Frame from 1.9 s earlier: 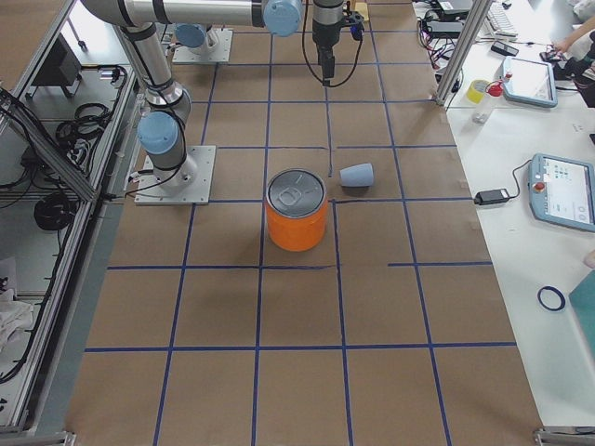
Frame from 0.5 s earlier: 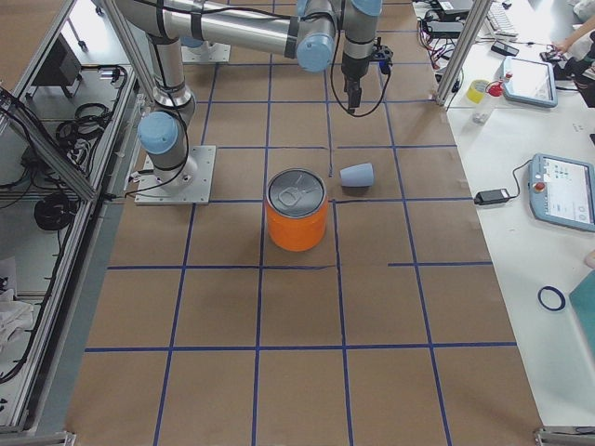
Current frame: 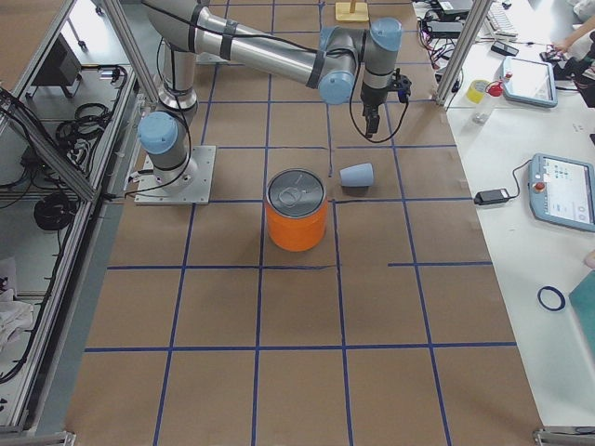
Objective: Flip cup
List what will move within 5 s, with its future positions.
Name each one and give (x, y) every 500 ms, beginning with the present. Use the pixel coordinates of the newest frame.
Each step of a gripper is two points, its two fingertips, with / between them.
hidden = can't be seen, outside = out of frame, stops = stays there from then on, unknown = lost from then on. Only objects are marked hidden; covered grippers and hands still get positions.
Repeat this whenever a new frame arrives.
light blue cup: (357, 176) (357, 176) (357, 176) (357, 176) (357, 176) (358, 159) (354, 114) (343, 97) (335, 86) stops
robot's right gripper: (367, 125)/(369, 145) (364, 154)/(367, 174) (360, 166)/(363, 185) (362, 170)/(365, 189) (362, 172)/(365, 189) (365, 161)/(368, 177) (358, 107)/(367, 121) (336, 82)/(351, 89) (328, 85)/(344, 86) stops

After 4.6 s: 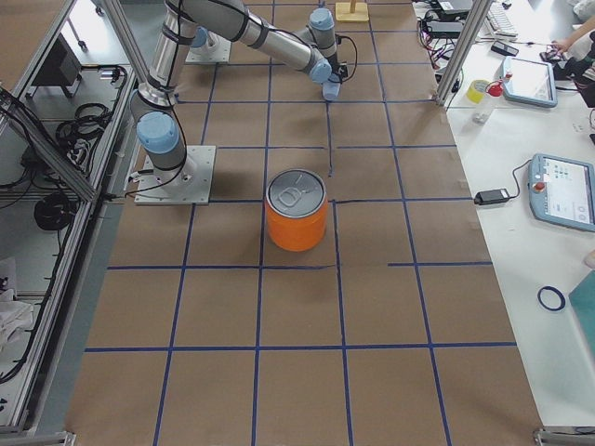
light blue cup: (332, 86) (332, 86) (333, 85) (333, 85) (333, 85) (333, 85) (333, 84) (333, 84) (336, 81) (345, 71) (357, 53)
robot's left gripper: outside outside outside outside/(333, 5) (343, 30)/(348, 35) (345, 57)/(351, 62) (343, 73)/(349, 77) (341, 82)/(347, 85) (344, 84)/(346, 85) (355, 74)/(356, 75) (365, 56)/(365, 56)
robot's right gripper: (324, 86)/(341, 86) (324, 83)/(344, 83) (331, 71)/(352, 73) (328, 66)/(349, 74) (324, 66)/(342, 79) (317, 65)/(330, 80) (310, 60)/(315, 77) (311, 61)/(313, 79) stops

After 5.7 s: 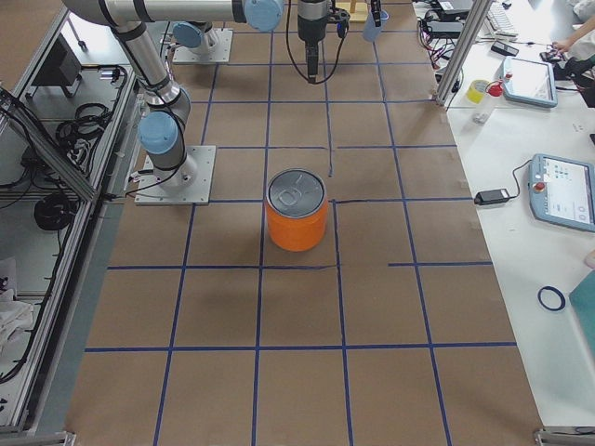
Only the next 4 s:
light blue cup: (374, 26) (370, 28) (366, 31) (363, 33) (359, 38) stops
robot's left gripper: (379, 28)/(379, 29) (374, 31)/(374, 32) (369, 34)/(369, 35) (367, 37)/(367, 38) (365, 39)/(365, 40) (364, 34)/(364, 40) (355, 14)/(355, 25) outside/(336, 0) outside
robot's right gripper: (311, 65)/(312, 84) (312, 65)/(313, 84) (313, 68)/(314, 87) (316, 71)/(316, 90) (320, 67)/(320, 85) (324, 64)/(326, 83) stops

